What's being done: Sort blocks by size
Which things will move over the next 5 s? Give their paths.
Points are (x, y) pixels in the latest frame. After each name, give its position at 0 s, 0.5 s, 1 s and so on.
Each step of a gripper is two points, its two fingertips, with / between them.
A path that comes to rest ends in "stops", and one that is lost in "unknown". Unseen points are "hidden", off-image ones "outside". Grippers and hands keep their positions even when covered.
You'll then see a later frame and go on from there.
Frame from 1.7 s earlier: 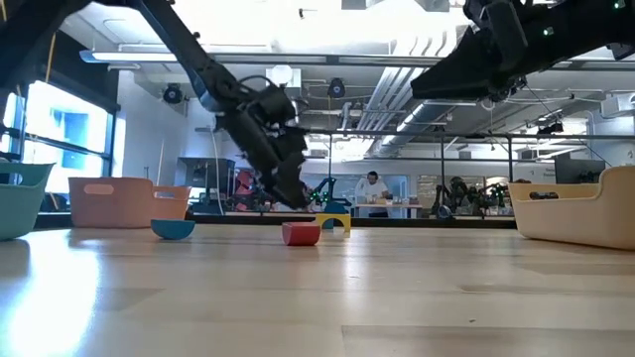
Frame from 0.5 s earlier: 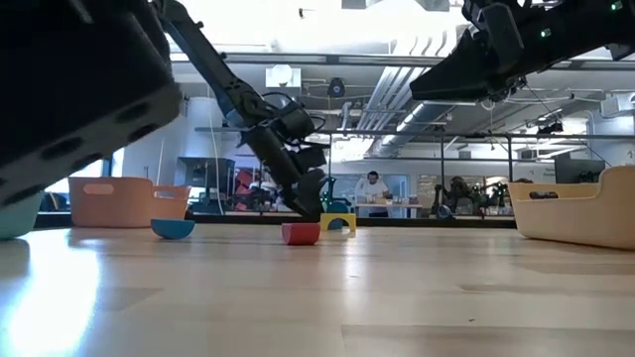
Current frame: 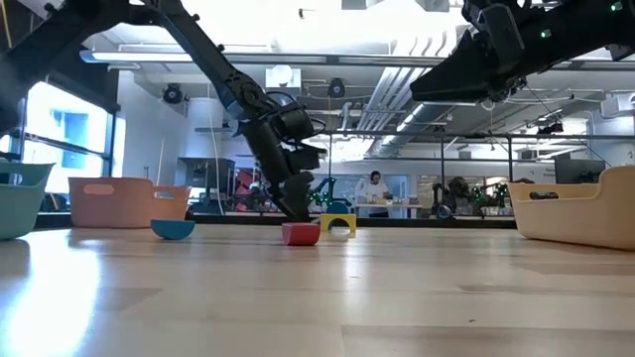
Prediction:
blue triangular block: (312, 222) hidden hidden hidden (248, 223) (246, 223) (249, 215) (237, 172) (173, 154) hidden hidden
robot's left gripper: (292, 230)/(300, 233) (267, 226)/(275, 228) (295, 223)/(307, 225) (261, 234)/(272, 239) (241, 193)/(254, 198) (244, 218)/(258, 221) (248, 229)/(254, 231) (262, 160)/(267, 162) (171, 154)/(178, 157) (145, 197)/(153, 200) (147, 191)/(161, 196)

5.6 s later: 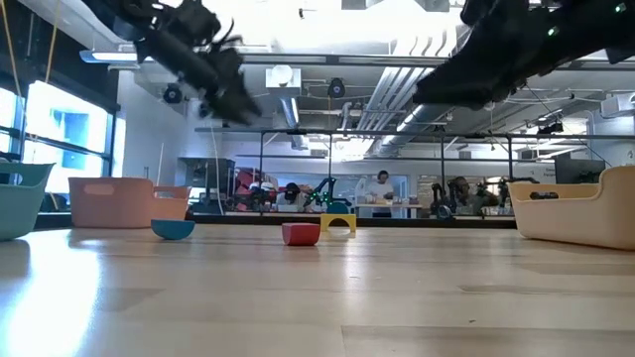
robot's left gripper: (252, 125)/(262, 116) (294, 79)/(289, 72) (286, 97)/(285, 97) (286, 96)/(286, 96) (286, 96)/(285, 96) (286, 97)/(285, 97) (285, 98)/(285, 98) (285, 99)/(284, 97) (305, 69)/(294, 74) (313, 87)/(307, 87) (312, 91)/(307, 90)
robot's right gripper: (416, 89)/(414, 100) outside outside outside outside outside outside outside (451, 143)/(451, 144) (538, 185)/(528, 193) (564, 218)/(533, 220)

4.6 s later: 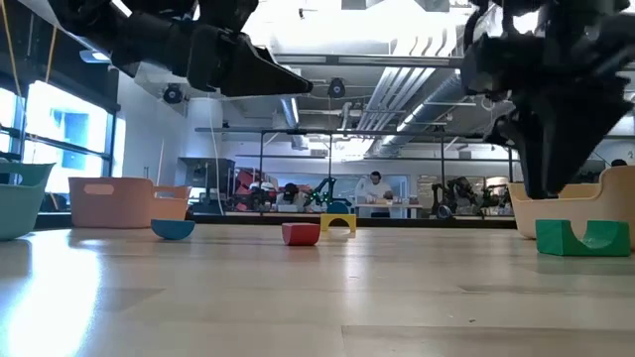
green arch block: (582, 239) (582, 239) (552, 226) (468, 170) (374, 46) (373, 27) (373, 31) (374, 46) (268, 120) (1, 119) hidden
robot's left gripper: (313, 88)/(307, 87) (312, 92)/(307, 91) (311, 93)/(307, 91) (306, 107)/(297, 112) (326, 61)/(325, 54) (373, 54)/(376, 35) (384, 64)/(387, 51) (384, 74)/(385, 68) (257, 135)/(257, 139) outside outside
robot's right gripper: (542, 196)/(530, 200) (573, 232)/(534, 230) (559, 262)/(539, 258) (409, 169)/(404, 169) outside/(363, 9) outside outside/(358, 3) outside/(357, 18) outside outside outside

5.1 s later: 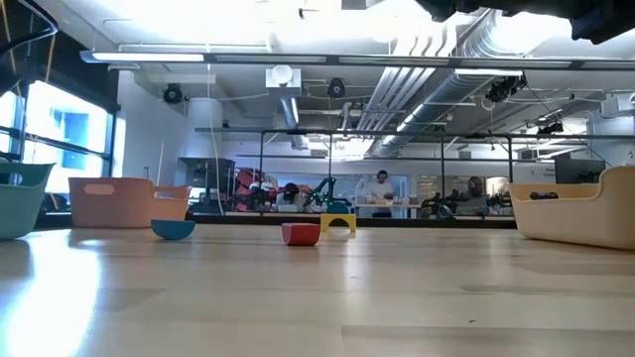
robot's left gripper: outside outside (116, 114)/(114, 102) (212, 124)/(226, 125) (222, 158)/(234, 161) (256, 160)/(270, 154) (287, 126)/(286, 128) (275, 123)/(289, 124) (230, 179)/(242, 183) (160, 188)/(165, 193) (176, 205)/(177, 203)
robot's right gripper: outside outside outside outside outside/(380, 7) outside/(380, 18) (382, 55)/(376, 73) (368, 60)/(367, 77) stops

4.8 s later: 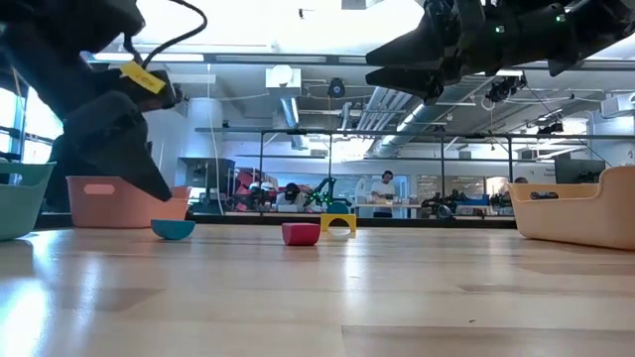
blue half-round block: (173, 229) (173, 229) (173, 229) (234, 168) (293, 86) (293, 89) (292, 90) (296, 80) (321, 108) (430, 126) hidden
robot's left gripper: (169, 198)/(168, 197) (172, 224)/(176, 224) (178, 241)/(180, 243) (249, 178)/(248, 173) (310, 95)/(306, 81) (311, 98)/(308, 84) (311, 99)/(308, 83) (316, 87)/(313, 70) (317, 94)/(313, 68) (314, 111)/(311, 85) (312, 119)/(309, 98)
robot's right gripper: (366, 61)/(366, 78) (366, 61)/(366, 78) (366, 61)/(366, 78) (352, 84)/(345, 85) (305, 99)/(292, 81) (300, 90)/(292, 79) (297, 91)/(289, 82) (292, 87)/(283, 71) (305, 106)/(300, 99) (416, 136)/(412, 131) (529, 171)/(534, 169)

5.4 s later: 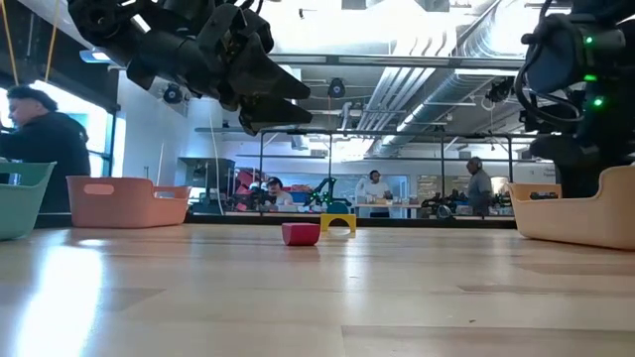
robot's left gripper: (312, 118)/(310, 96) (312, 118)/(310, 96) (313, 118)/(312, 97) (312, 121)/(315, 102) (304, 133)/(314, 120) (344, 146)/(350, 137) (362, 124)/(363, 112) (362, 123)/(362, 110) (360, 126)/(361, 115) (359, 127)/(363, 116) (357, 132)/(359, 123)
robot's right gripper: (568, 207)/(578, 203) (542, 177)/(557, 172) (439, 112)/(451, 114) (370, 121)/(377, 125) (372, 149)/(377, 148) (406, 164)/(406, 169) outside outside outside outside outside

